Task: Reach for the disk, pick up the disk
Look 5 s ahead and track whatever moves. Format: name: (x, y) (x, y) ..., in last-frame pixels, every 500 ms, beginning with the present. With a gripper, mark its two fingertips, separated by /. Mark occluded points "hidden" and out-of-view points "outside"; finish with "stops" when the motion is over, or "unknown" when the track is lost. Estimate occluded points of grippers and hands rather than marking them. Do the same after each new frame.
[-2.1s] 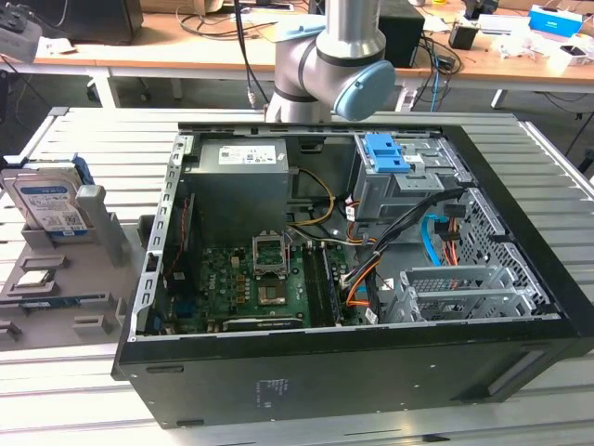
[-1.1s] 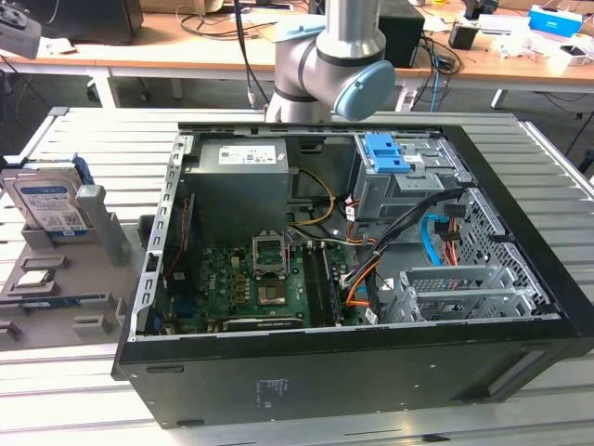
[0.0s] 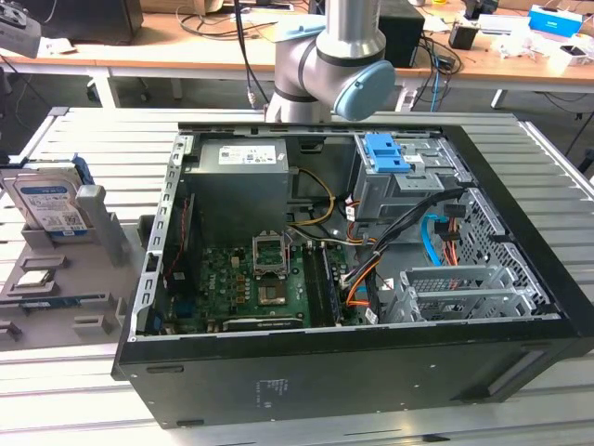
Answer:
black robot gripper: (6, 160)/(0, 167) (9, 159)/(1, 167) (12, 158)/(2, 166) (16, 157)/(3, 165) (19, 156)/(4, 165) (23, 158)/(7, 166) (26, 160)/(9, 169) (28, 161)/(9, 171) (32, 165)/(13, 176) (36, 171)/(20, 184) (38, 178)/(25, 193)

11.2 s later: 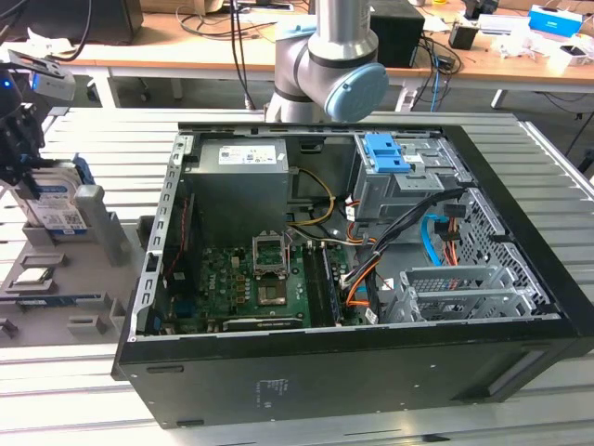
hard disk in blue caddy: (53, 199) (53, 199) (52, 196) (51, 192) (49, 187) (45, 177) (41, 167) (37, 155) (32, 143) (28, 130) (22, 117)
black robot gripper: (38, 188)/(32, 199) (38, 188)/(32, 199) (37, 185)/(31, 197) (35, 180)/(29, 192) (31, 173)/(26, 185) (25, 162)/(19, 174) (18, 150)/(12, 162) (12, 136)/(7, 148) (6, 122)/(1, 134) outside outside

